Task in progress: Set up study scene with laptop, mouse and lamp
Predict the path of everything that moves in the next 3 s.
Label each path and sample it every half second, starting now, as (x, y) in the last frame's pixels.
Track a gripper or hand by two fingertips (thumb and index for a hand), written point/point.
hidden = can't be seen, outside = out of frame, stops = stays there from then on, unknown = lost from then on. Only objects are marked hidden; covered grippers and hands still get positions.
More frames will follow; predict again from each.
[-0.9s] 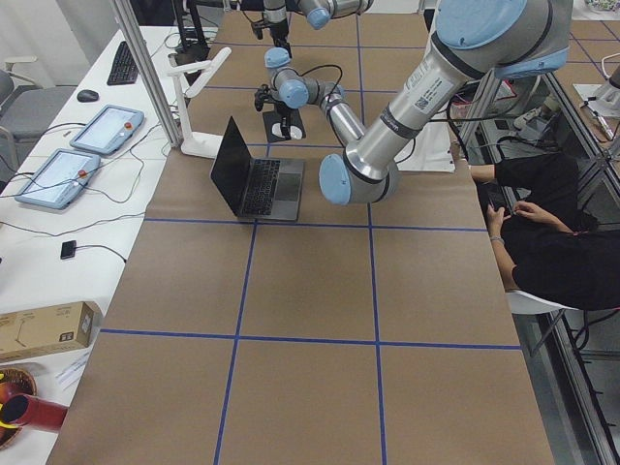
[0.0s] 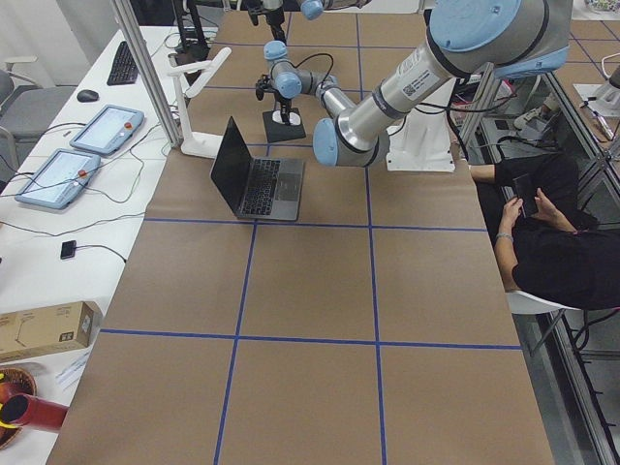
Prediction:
hand on the left: (520, 209)/(521, 199) (513, 209)/(512, 200) (507, 209)/(504, 202) (505, 211)/(502, 205) stops
hand on the right: (535, 198)/(531, 201) (525, 207)/(521, 203) (516, 215)/(512, 204) (516, 218)/(511, 202) (515, 220)/(511, 201) outside outside
robot's left gripper: (289, 126)/(290, 115) (287, 123)/(288, 112) (284, 123)/(287, 107) (282, 138)/(288, 123) (240, 187)/(254, 169) (201, 258)/(219, 233) (243, 320)/(258, 288)
robot's right gripper: (284, 54)/(278, 45) (279, 46)/(274, 37) (271, 27)/(267, 18) (278, 18)/(276, 9) (288, 11)/(288, 2) (296, 10)/(298, 1) (298, 10)/(299, 2)

